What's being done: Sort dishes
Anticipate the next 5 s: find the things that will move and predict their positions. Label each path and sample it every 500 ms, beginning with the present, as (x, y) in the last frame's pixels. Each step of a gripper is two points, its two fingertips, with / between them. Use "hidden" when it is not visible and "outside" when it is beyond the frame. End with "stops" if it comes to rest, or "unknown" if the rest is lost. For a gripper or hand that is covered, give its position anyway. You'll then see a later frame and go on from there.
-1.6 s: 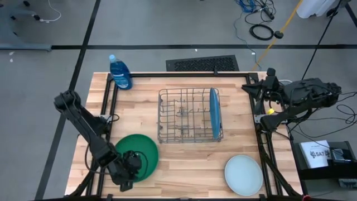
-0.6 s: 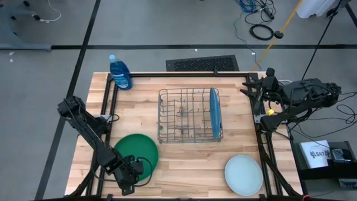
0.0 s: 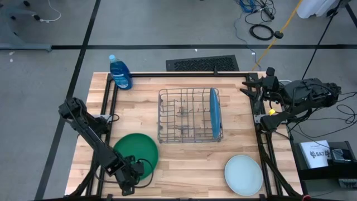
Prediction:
green plate: (136, 157) (135, 157) (135, 157) (135, 157) (135, 157) (135, 157) (135, 156) (135, 156) (136, 157) (141, 149) (152, 124)
robot's left gripper: (136, 178)/(136, 183) (134, 180)/(134, 181) (133, 182)/(133, 183) (136, 180)/(136, 181) (136, 178)/(135, 185) (136, 177)/(135, 184) (135, 177)/(135, 182) (134, 180)/(134, 180) (132, 180)/(132, 180) (125, 168)/(125, 168) (133, 146)/(133, 146)

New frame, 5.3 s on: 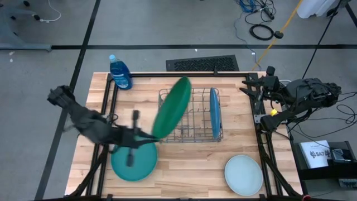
green plate: (172, 108) (197, 104) (193, 101) (197, 105) (200, 105) (199, 105) (203, 107) (206, 108) (212, 107) (211, 104) (210, 102)
blue plate: (215, 113) (215, 113) (215, 113) (215, 113) (215, 113) (216, 113) (217, 112) (218, 112) stops
robot's left gripper: (161, 140)/(161, 140) (190, 133)/(190, 133) (190, 122)/(190, 122) (194, 119)/(194, 119) (198, 118)/(198, 118) (198, 115)/(198, 115) (203, 120)/(203, 120) (206, 124)/(206, 124) (213, 128)/(213, 128) (212, 125)/(212, 125) (212, 123)/(212, 123)
robot's right gripper: (238, 88)/(241, 83) (237, 89)/(239, 83) (236, 90)/(238, 84) (235, 90)/(238, 84) (235, 90)/(237, 84) (234, 90)/(236, 84) (233, 91)/(236, 85) (233, 91)/(236, 85) (233, 93)/(235, 87) (225, 124)/(224, 118) (232, 134)/(233, 129)

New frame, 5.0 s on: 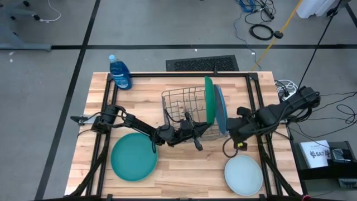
green plate: (210, 102) (210, 103) (210, 103) (210, 103) (210, 102) (210, 102) (209, 102) (207, 102) (204, 104) (203, 106) (210, 109)
robot's right gripper: (233, 134)/(233, 130) (228, 139)/(228, 139) (213, 141)/(213, 141) (214, 134)/(214, 134) (208, 137)/(208, 137) (210, 137)/(210, 134) (212, 135)/(212, 131) (210, 134)/(210, 132) (205, 138)/(205, 138) (205, 140)/(205, 139) (213, 142)/(212, 136)

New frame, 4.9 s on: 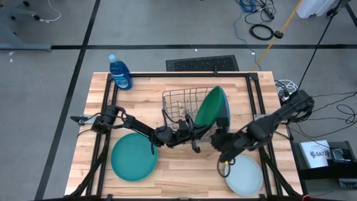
green plate: (209, 109) (212, 110) (215, 99) (218, 88) (218, 84) (215, 98) (218, 105) (217, 106) stops
robot's left gripper: (211, 126)/(211, 126) (209, 120)/(209, 120) (203, 107)/(203, 107) (225, 116)/(225, 116) (221, 108)/(221, 108) (215, 107)/(215, 107) (220, 103)/(220, 103) (215, 104)/(215, 104) (217, 106)/(217, 106) (219, 106)/(221, 107) (220, 107)/(224, 109)
robot's right gripper: (210, 142)/(210, 137) (222, 134)/(222, 128) (227, 122)/(227, 116) (229, 121)/(228, 115) (241, 110)/(240, 104) (243, 106)/(243, 100) stops

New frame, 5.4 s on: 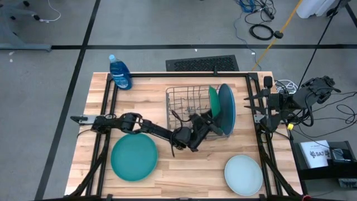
green plate: (215, 108) (218, 109) (218, 110) (217, 110) (217, 109) (218, 108) (221, 108) (222, 108) (224, 109) stops
wire dish rack: (199, 113) (200, 112) (201, 112) (201, 112) (201, 112) (202, 112) (204, 111) (206, 111) (207, 111) stops
blue plate: (226, 109) (228, 109) (229, 108) (229, 108) (229, 108) (230, 108) (232, 108) (234, 108) (236, 108) (238, 108) (239, 108)
robot's left gripper: (216, 106)/(223, 110) (222, 109)/(227, 111) (223, 108)/(230, 113) (220, 110)/(230, 118) (221, 107)/(230, 116) (222, 105)/(230, 112) (225, 108)/(233, 118) (227, 110)/(233, 120) (227, 111)/(234, 122) (223, 113)/(229, 124) (210, 118)/(216, 129)
robot's right gripper: (243, 106)/(243, 100) (243, 106)/(243, 100) (243, 106)/(243, 100) (243, 107)/(243, 101) (243, 107)/(243, 101) (234, 114)/(234, 108) (221, 109)/(221, 104) (215, 105)/(216, 100) (218, 105)/(219, 100) stops

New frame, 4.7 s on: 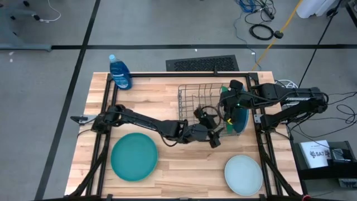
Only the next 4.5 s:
green plate: (226, 109) (224, 110) (209, 114) stops
robot's left gripper: (218, 115)/(224, 127) (209, 118)/(215, 129) (209, 118)/(214, 129) (191, 106)/(198, 116) (202, 116)/(204, 121) (193, 105)/(194, 106) (186, 106)/(186, 106) (183, 107)/(183, 107) stops
robot's right gripper: (220, 105)/(221, 100) (217, 104)/(218, 99) (216, 103)/(217, 98) (223, 107)/(224, 102) (218, 110)/(219, 105) (212, 113)/(213, 108) (207, 114)/(208, 109) (200, 122)/(202, 116) (201, 125)/(203, 120) (200, 125)/(201, 124)

